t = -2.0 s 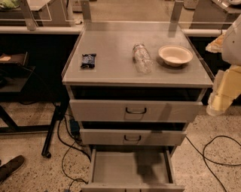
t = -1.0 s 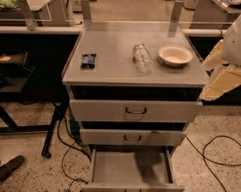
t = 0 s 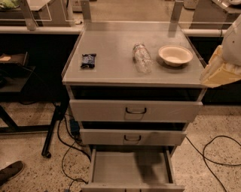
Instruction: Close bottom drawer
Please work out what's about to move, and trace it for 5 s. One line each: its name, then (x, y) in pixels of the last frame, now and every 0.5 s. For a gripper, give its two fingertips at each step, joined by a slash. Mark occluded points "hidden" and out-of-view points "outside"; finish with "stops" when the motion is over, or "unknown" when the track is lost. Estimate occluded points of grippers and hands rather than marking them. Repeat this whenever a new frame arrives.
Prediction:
robot gripper with yellow fingers: (202, 83)/(201, 80) (201, 100)/(200, 97) (200, 117)/(198, 114) (198, 133)/(196, 130) (193, 147)/(192, 144) (188, 161)/(188, 158) (187, 166)/(187, 163) (181, 172)/(181, 169) (177, 177)/(177, 174) (177, 179)/(177, 176) (176, 184)/(175, 181)

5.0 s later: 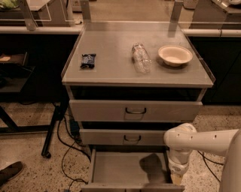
robot gripper with yellow fingers: (176, 184)/(175, 181) (178, 188)/(177, 186) (180, 190)/(178, 190) (180, 190)/(179, 190) (181, 190)/(180, 190) (180, 190)/(179, 190) (179, 190)/(178, 190) (180, 190)/(178, 190) (179, 190)/(178, 190) (179, 190)/(178, 190) (178, 190)/(176, 189)

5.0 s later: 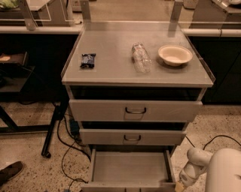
gray drawer with black handle: (132, 171) (132, 171) (132, 171) (132, 171) (132, 171) (132, 170) (131, 167) (131, 163) stops
robot gripper with yellow fingers: (178, 190)/(176, 189) (174, 187)/(172, 184) (177, 190)/(175, 189) (176, 190)/(174, 190) (175, 190)/(173, 190) (172, 190)/(170, 189) (172, 186)/(170, 183) (172, 181)/(170, 179) (173, 183)/(171, 181) (173, 183)/(171, 181) (171, 179)/(169, 176)

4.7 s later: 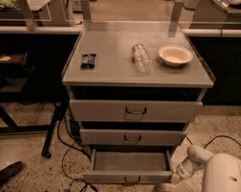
gray drawer with black handle: (131, 163) (131, 161) (131, 158) (131, 158) (131, 158) (131, 158) (131, 158) (131, 158) (131, 155) (130, 151) (130, 148)
robot gripper with yellow fingers: (173, 183)/(171, 181) (170, 177)/(168, 174) (167, 171)/(165, 168) (170, 173)/(168, 170) (176, 180)/(174, 177) (175, 182)/(173, 179) (174, 180)/(172, 177) (172, 176)/(170, 173) (170, 170)/(168, 167) (168, 163)/(166, 160) (167, 160)/(166, 157)

